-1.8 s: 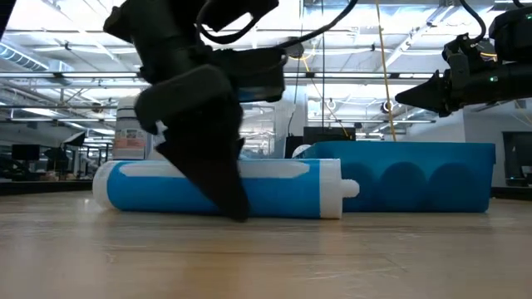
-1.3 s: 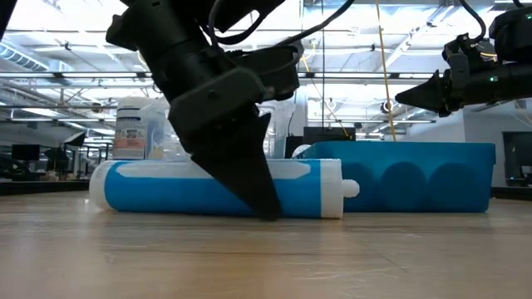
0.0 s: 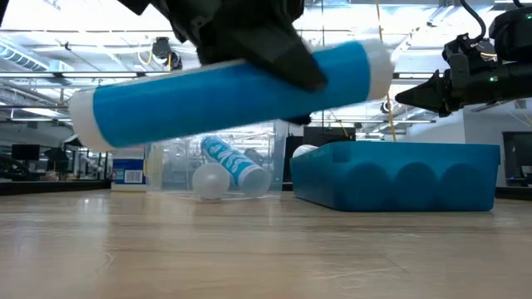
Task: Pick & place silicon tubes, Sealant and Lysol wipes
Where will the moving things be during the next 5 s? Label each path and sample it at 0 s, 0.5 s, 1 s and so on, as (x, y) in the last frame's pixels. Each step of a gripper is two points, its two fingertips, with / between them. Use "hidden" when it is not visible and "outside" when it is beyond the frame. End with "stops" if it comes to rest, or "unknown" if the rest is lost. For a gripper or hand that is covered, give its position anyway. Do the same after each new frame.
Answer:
blue and white silicone tube: (230, 96) (205, 64) (179, 33) (154, 2) (174, 37) (194, 72) (208, 104) (198, 128) (190, 147) stops
robot's left gripper: (313, 107)/(322, 78) (306, 118)/(314, 93) (308, 75)/(317, 44) outside (196, 14)/(215, 5) (197, 59)/(215, 54) (206, 96)/(229, 92) (208, 93)/(235, 87) (233, 49)/(251, 42) (198, 57)/(207, 46) (148, 70)/(145, 53)

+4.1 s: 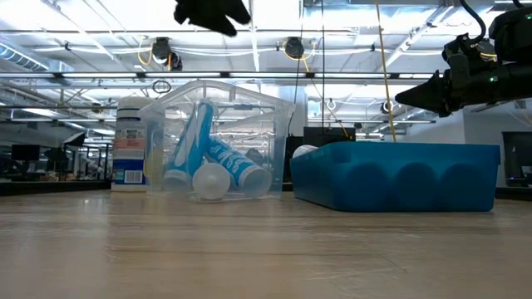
robot's left gripper: (237, 34)/(249, 25) (181, 68)/(186, 54) (142, 65)/(135, 48) (136, 73)/(126, 56) stops

